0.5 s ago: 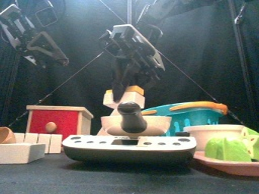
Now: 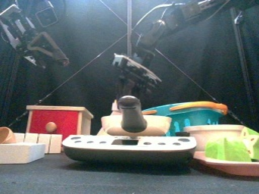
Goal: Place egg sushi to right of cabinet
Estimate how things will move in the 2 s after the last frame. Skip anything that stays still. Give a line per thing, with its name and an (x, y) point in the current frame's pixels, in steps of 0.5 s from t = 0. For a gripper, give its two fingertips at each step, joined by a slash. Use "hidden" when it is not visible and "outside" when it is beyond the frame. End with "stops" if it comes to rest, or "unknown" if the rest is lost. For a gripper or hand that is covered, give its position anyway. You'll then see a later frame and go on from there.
left gripper: (67, 64)/(44, 67) (66, 65)/(43, 68) (66, 68)/(43, 70) stops
right gripper: (122, 115)/(134, 112) (127, 129)/(138, 126) (129, 138)/(139, 134) (122, 137)/(133, 135) (118, 138)/(129, 135)

